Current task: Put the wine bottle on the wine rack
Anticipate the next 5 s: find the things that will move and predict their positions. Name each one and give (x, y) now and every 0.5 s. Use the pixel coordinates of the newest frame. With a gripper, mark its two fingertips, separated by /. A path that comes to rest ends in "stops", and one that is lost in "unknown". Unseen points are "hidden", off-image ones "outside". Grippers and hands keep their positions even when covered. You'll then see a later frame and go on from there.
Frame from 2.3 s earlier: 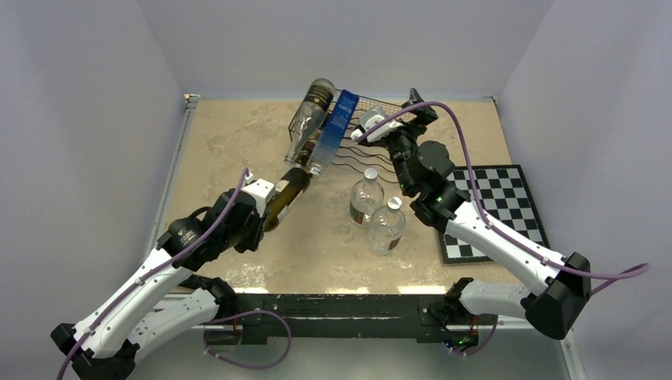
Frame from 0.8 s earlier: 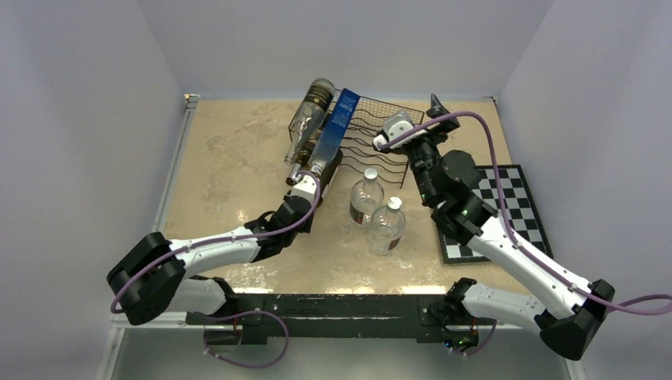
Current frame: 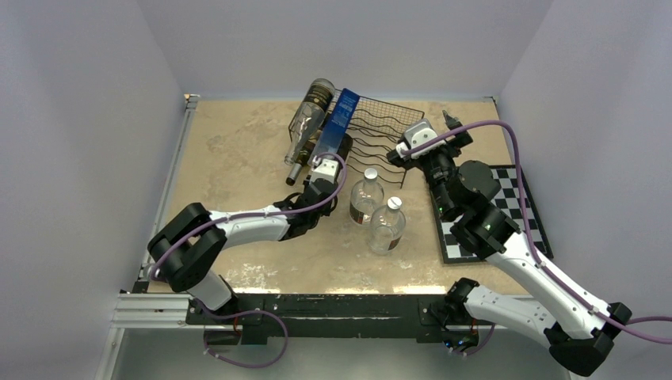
dark wine bottle: (335, 163) (340, 156) (343, 150) (344, 144) (343, 144) (343, 145) (342, 148) (340, 154) stops
robot's left gripper: (316, 194)/(326, 197) (323, 184)/(332, 186) (325, 178)/(334, 181) (327, 175)/(337, 177) (325, 177)/(338, 179) (320, 177)/(337, 180) (316, 180)/(336, 184) (311, 194)/(325, 197) (315, 198)/(324, 201) (316, 198)/(324, 200) (317, 193)/(326, 195)

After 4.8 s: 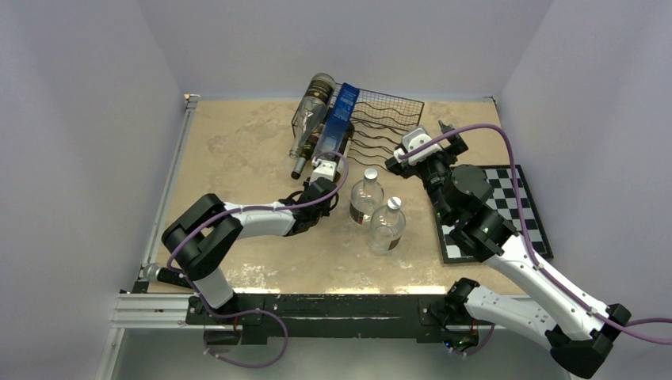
robot's left gripper: (316, 198)/(324, 200) (321, 184)/(329, 186) (326, 177)/(334, 178) (324, 176)/(335, 178) (316, 176)/(337, 179) (305, 172)/(333, 175) (294, 160)/(327, 167) (292, 160)/(324, 169) (283, 171)/(315, 179) (283, 174)/(314, 182) (280, 191)/(310, 198)
robot's right gripper: (403, 142)/(438, 120) (403, 142)/(438, 121) (403, 142)/(438, 120) (402, 142)/(437, 120) (401, 143)/(435, 120) (397, 145)/(433, 123) (384, 187)/(413, 161) (383, 216)/(406, 196) (385, 217)/(400, 206) (387, 215)/(397, 207) (377, 217)/(386, 209)

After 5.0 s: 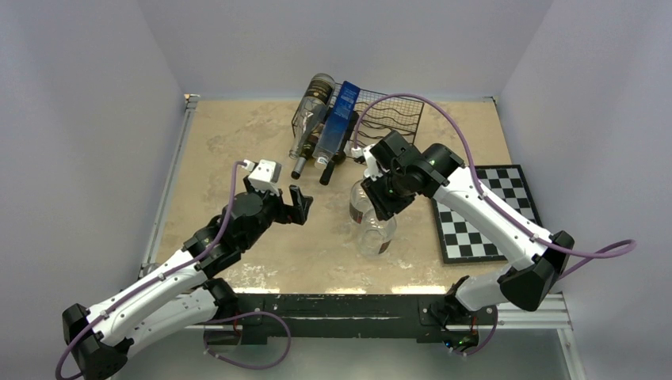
round clear bottle: (377, 229) (341, 230) (340, 232) (343, 236) (346, 241) (342, 250) (336, 250) (327, 246) (317, 243) (312, 240) (310, 239)
robot's left gripper: (281, 190)/(311, 197) (273, 210)/(302, 213) (275, 235)/(303, 237) (288, 235)/(314, 241) (295, 226)/(320, 234) (299, 218)/(325, 227) (300, 216)/(326, 223) (291, 214)/(319, 218) stops
robot's right gripper: (380, 216)/(389, 209) (349, 215)/(358, 210) (353, 218)/(361, 212) (362, 227)/(370, 221) (370, 241)/(377, 234) (376, 264)/(382, 258) (368, 268)/(375, 263) (361, 269)/(368, 261) (350, 265)/(357, 256) (340, 260)/(351, 246) (335, 260)/(341, 251)

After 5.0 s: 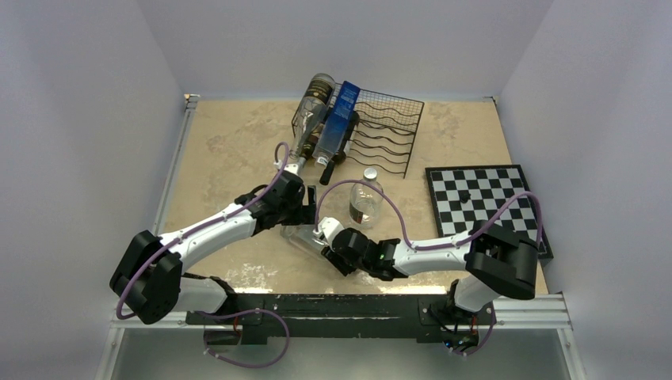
round clear bottle: (310, 239) (309, 238) (315, 237) (324, 233) (324, 224) (327, 195) (346, 116) (368, 102) (375, 106) stops
robot's left gripper: (290, 218)/(317, 218) (287, 217)/(315, 217) (283, 218)/(312, 218) (275, 210)/(305, 209) (265, 204)/(297, 201) (222, 187)/(254, 174) (223, 183)/(257, 173) (225, 185)/(259, 176) (227, 186)/(261, 177) (221, 183)/(256, 174) (222, 183)/(257, 175)
robot's right gripper: (335, 260)/(343, 250) (333, 260)/(339, 251) (341, 260)/(347, 252) (354, 259)/(359, 250) (354, 251)/(360, 241) (355, 227)/(363, 218) (362, 160)/(372, 154) (371, 136)/(382, 135) (374, 135)/(384, 137) (365, 135)/(375, 138) (360, 127)/(376, 133)

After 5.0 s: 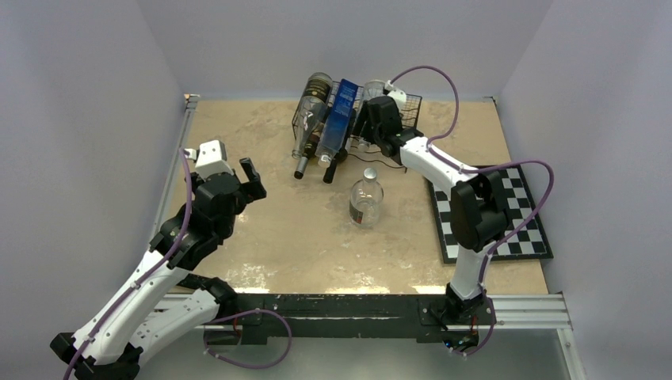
round clear bottle with dark label: (366, 199) (366, 199) (366, 199) (366, 199) (365, 200) (347, 208) (314, 215) (306, 215) (307, 218) (304, 222) (300, 228)
robot's left gripper: (222, 183)/(257, 175) (222, 183)/(257, 174) (229, 182)/(263, 174) (231, 185)/(265, 178) (234, 189)/(268, 183) (244, 190)/(277, 186) (263, 198)/(294, 198) (257, 202)/(287, 198) (267, 221)/(289, 207) (272, 225)/(292, 210) (269, 226)/(290, 212)
robot's right gripper: (358, 126)/(377, 132) (368, 108)/(397, 115) (374, 146)/(404, 139) (352, 184)/(374, 173) (364, 187)/(374, 183) (358, 189)/(368, 185) (325, 196)/(333, 195) (322, 200)/(329, 198) (327, 204)/(333, 201) (326, 206)/(332, 203) (326, 237)/(331, 231)

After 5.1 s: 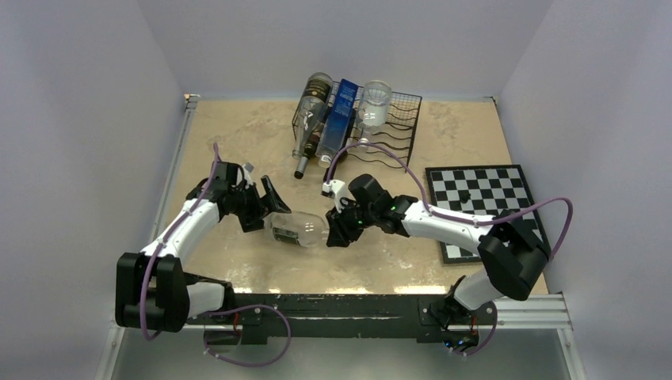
round clear bottle with dark label: (299, 229) (307, 216) (308, 209) (308, 202) (309, 198) (314, 201) (326, 199) (336, 162) (392, 109) (403, 113) (402, 111)
robot's left gripper: (268, 226)/(289, 211) (252, 216)/(276, 203) (246, 215)/(271, 201) (243, 214)/(269, 201) (241, 214)/(268, 201) (238, 212)/(265, 199) (236, 210)/(263, 197) stops
robot's right gripper: (329, 242)/(334, 235) (337, 238)/(343, 231) (338, 233)/(345, 226) (331, 230)/(344, 218) (332, 223)/(339, 217) (334, 222)/(341, 215) (351, 228)/(357, 219) (357, 204)/(365, 196) (398, 146)/(409, 146) (394, 139)/(404, 141) (392, 133)/(401, 137)

